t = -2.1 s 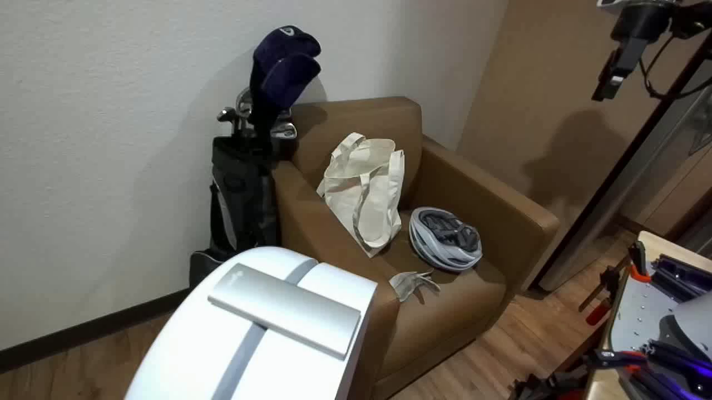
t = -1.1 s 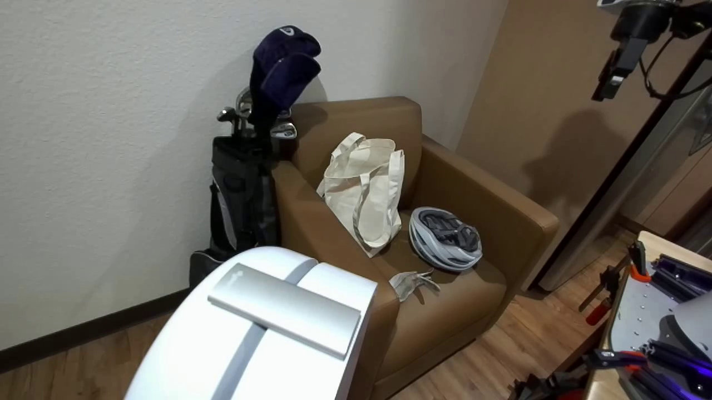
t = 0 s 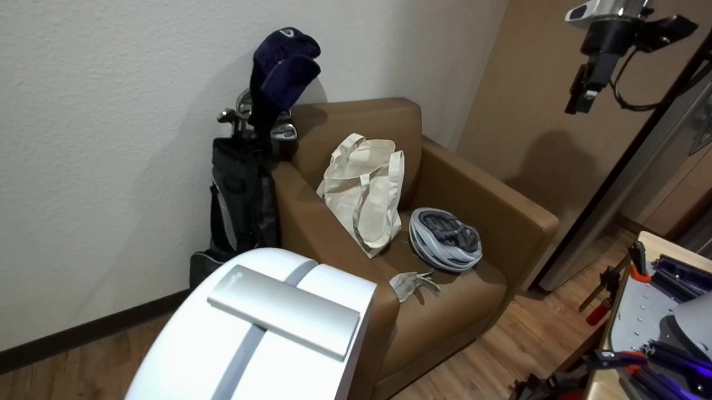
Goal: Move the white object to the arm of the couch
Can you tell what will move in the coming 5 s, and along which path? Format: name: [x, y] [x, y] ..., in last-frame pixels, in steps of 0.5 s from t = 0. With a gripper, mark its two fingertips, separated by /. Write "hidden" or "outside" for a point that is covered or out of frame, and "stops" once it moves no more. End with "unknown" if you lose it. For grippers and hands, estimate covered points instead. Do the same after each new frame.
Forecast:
gripper: [570, 114]/[579, 112] [508, 162]/[510, 164] [480, 196]/[479, 201] [451, 215]/[444, 219] [418, 250]/[406, 258] [416, 253]/[403, 265] [416, 267]/[407, 283] [413, 274]/[412, 295] [405, 274]/[411, 297] [404, 278]/[414, 299] [403, 281]/[410, 293]

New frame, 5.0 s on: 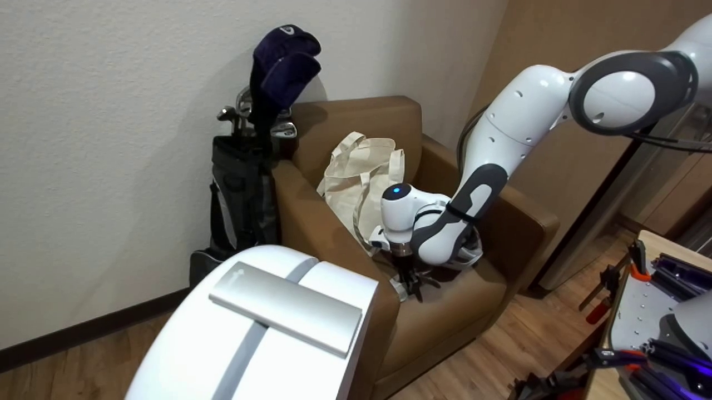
white glove: [411, 286] [411, 286] [410, 285] [408, 285] [408, 284] [408, 284] [408, 285] [408, 286] [408, 285] [405, 281] [400, 268]
gripper: [403, 281]/[410, 293] [405, 286]/[406, 287] [396, 271]/[397, 272] [400, 253]/[402, 259] [402, 254]/[408, 267] [394, 259]/[405, 279] [388, 275]/[401, 294] [385, 282]/[396, 298] [385, 285]/[390, 292] [385, 285]/[387, 288] [379, 255]/[381, 258]

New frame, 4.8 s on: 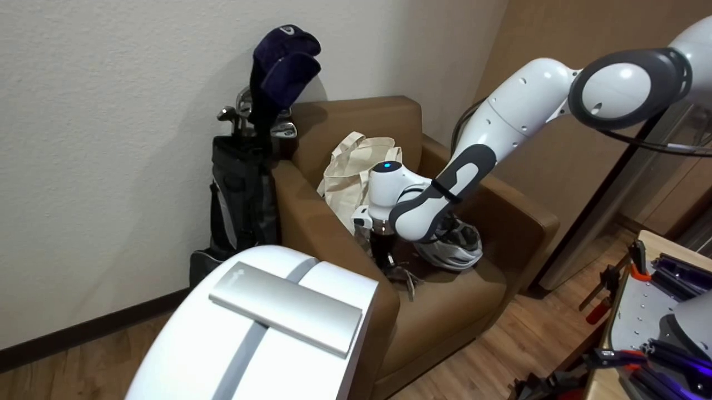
white glove: [402, 277] [398, 256] [387, 246] [379, 218] [383, 215] [390, 228] [392, 250] [374, 269] [354, 267] [352, 260] [357, 265]
gripper: [380, 271]/[382, 274] [382, 238]/[384, 240] [376, 241]/[376, 244] [362, 209]/[361, 212] [383, 198]/[382, 202] [380, 207]/[379, 210] [390, 238]/[389, 242] [364, 255]/[361, 258] [344, 254]/[340, 256] [344, 249]/[340, 251] [354, 250]/[339, 256]

